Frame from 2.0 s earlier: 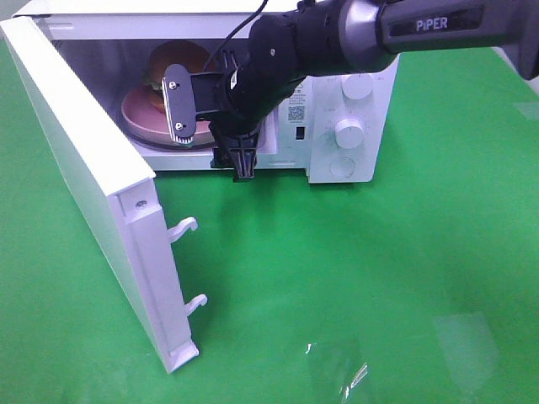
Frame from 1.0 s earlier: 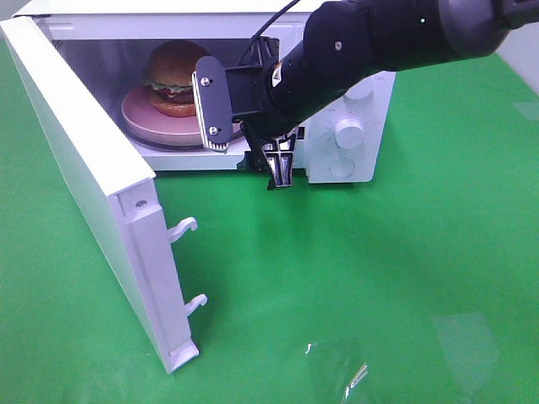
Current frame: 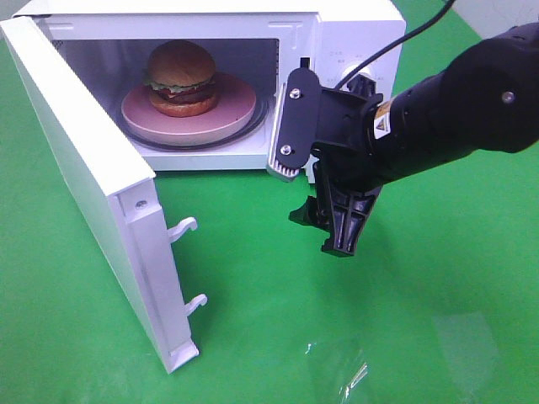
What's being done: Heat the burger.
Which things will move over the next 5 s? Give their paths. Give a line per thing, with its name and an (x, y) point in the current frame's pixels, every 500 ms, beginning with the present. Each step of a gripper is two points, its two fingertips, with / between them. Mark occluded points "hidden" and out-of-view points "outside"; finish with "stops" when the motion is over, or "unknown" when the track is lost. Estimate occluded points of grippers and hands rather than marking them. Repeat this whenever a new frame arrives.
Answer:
right gripper: (291, 216)/(300, 122) (333, 221)/(362, 175) (426, 278)/(445, 258) outside outside outside outside outside outside outside outside

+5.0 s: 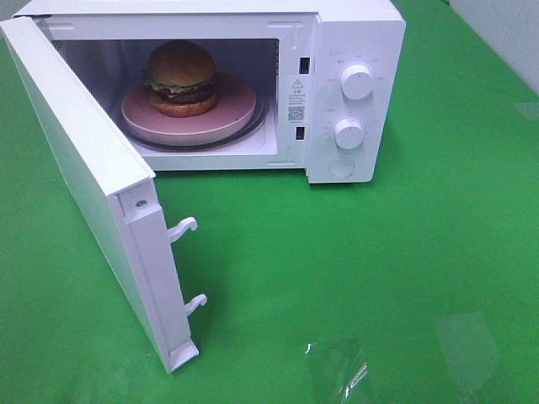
white microwave door: (94, 179) (94, 179) (94, 179) (94, 179) (94, 179) (94, 179) (125, 155) (155, 130) (174, 113) (174, 108) (174, 105)
left gripper: outside outside outside outside outside (6, 170)/(3, 160) (60, 151)/(57, 142) (115, 132)/(111, 125) (172, 117)/(168, 112) (231, 110)/(226, 105) (262, 116)/(256, 112)

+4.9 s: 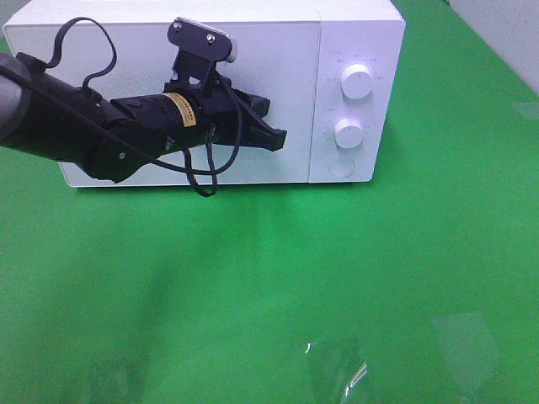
left gripper: (269, 106)/(263, 102) (233, 158)/(227, 153) (198, 209)/(192, 203) (149, 247)/(143, 240) outside outside outside outside outside outside outside

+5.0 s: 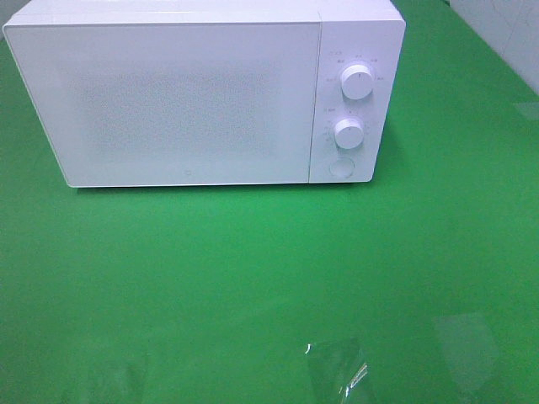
right gripper: outside outside outside outside outside (499, 91)/(505, 82) (477, 89)/(484, 81) (434, 101)/(441, 94) (384, 125)/(402, 121) (341, 131)/(387, 129) (323, 132)/(381, 132)

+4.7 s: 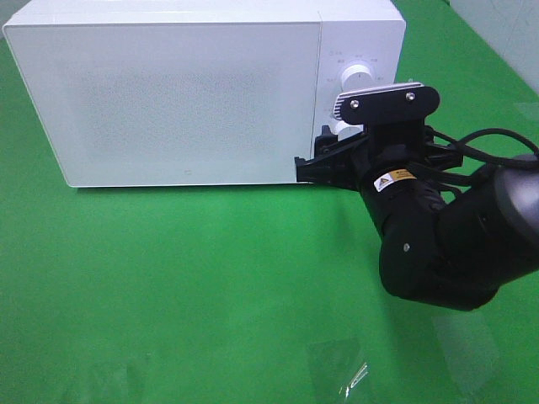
right gripper: (324, 133)/(381, 133) (323, 131)/(382, 131) (321, 130)/(383, 130) (321, 131)/(383, 131) (322, 134)/(377, 134) (332, 133)/(366, 133) (334, 132)/(364, 134) (337, 125)/(361, 141) (344, 120)/(354, 146) (349, 119)/(348, 148) (349, 119)/(348, 148)

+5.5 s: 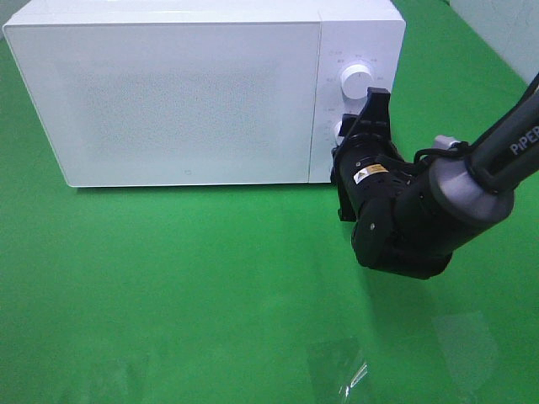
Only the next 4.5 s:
right gripper: (349, 118)/(347, 150) (359, 107)/(357, 169) (356, 115)/(375, 178) (338, 170)/(367, 185) (331, 216)/(348, 210) (353, 239)/(361, 231) (442, 244)/(449, 234) outside outside outside

